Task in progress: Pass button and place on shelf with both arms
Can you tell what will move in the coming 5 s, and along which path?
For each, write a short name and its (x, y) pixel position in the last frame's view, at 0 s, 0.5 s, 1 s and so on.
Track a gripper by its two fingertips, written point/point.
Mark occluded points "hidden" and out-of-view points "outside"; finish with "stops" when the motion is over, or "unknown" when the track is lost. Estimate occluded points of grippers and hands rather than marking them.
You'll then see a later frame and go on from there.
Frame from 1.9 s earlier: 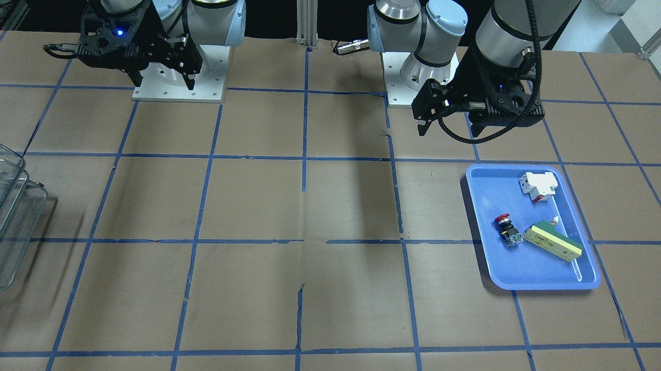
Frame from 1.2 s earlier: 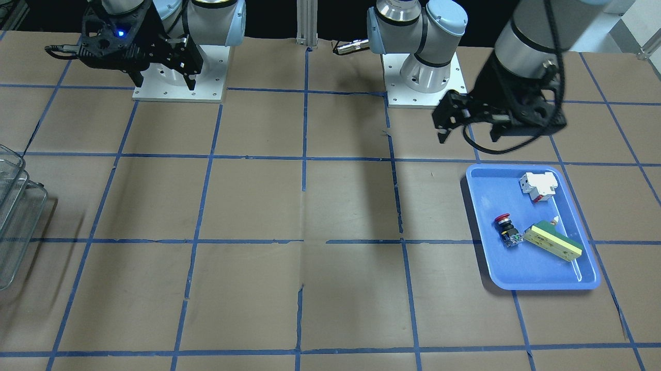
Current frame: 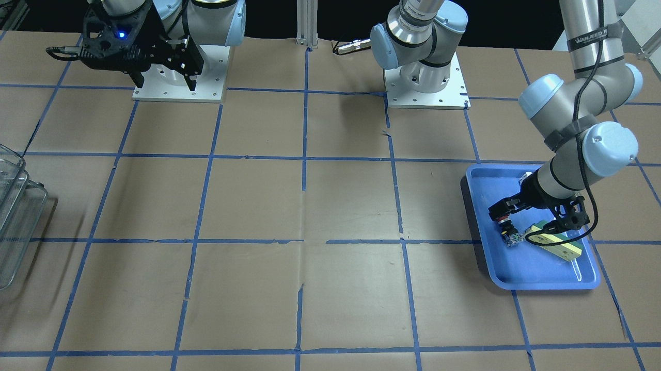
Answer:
red-capped push button: (508, 230) (508, 230) (508, 230) (505, 231) (499, 233) (458, 232) (387, 224) (310, 198) (250, 169) (218, 151) (209, 146)
robot's left gripper: (523, 207)/(493, 217) (518, 218)/(489, 227) (518, 219)/(496, 224) (514, 221)/(503, 222) (508, 228)/(495, 225) (480, 235)/(470, 224) (398, 236)/(393, 222) (316, 211)/(315, 197) (255, 184)/(256, 169) (226, 169)/(228, 154) (219, 165)/(221, 151)
robot's right gripper: (190, 89)/(143, 86) (191, 89)/(143, 87) (190, 88)/(143, 85) (188, 89)/(140, 86) (188, 91)/(138, 96) (191, 91)/(145, 112) (186, 94)/(149, 127) (186, 102)/(161, 142) (196, 107)/(173, 149) (192, 127)/(168, 170) (189, 130)/(162, 173)

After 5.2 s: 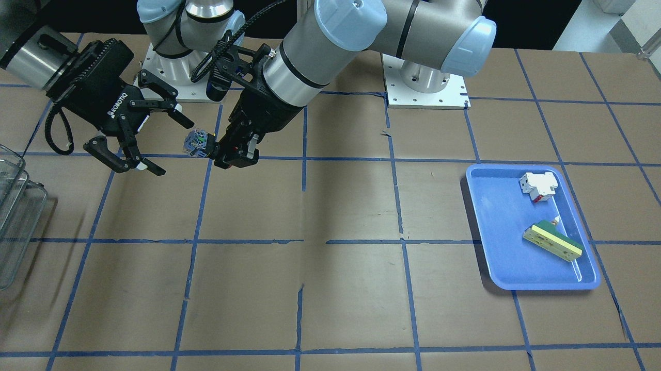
red-capped push button: (208, 146) (206, 144) (205, 142) (203, 139) (202, 138) (198, 138) (152, 154) hidden hidden hidden hidden
robot's left gripper: (219, 166)/(220, 151) (217, 164)/(218, 149) (215, 162)/(217, 148) (215, 160)/(216, 145) (213, 158)/(214, 143) (216, 160)/(216, 124) (289, 165)/(275, 124) (405, 165)/(370, 131) (449, 157)/(404, 137) (454, 136)/(408, 131) (458, 129)/(412, 129)
robot's right gripper: (190, 128)/(164, 172) (195, 120)/(168, 163) (205, 115)/(180, 158) (208, 117)/(186, 158) (206, 129)/(195, 149) (205, 129)/(194, 149) (161, 142)/(147, 162) (51, 140)/(28, 156) outside outside outside

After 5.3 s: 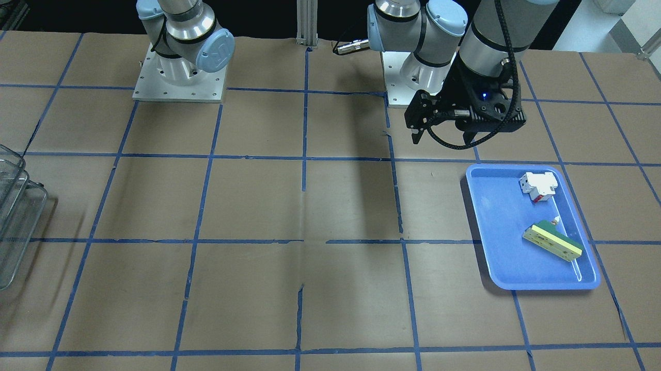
robot's left gripper: (463, 141)/(416, 141) (464, 158)/(416, 157) stops
robot's right gripper: outside outside outside (3, 125)/outside (96, 111)/(40, 116) (167, 93)/(115, 92) (184, 75)/(136, 72) (190, 77)/(143, 72) (185, 79)/(138, 73) (187, 82)/(140, 75) (189, 84)/(143, 77)

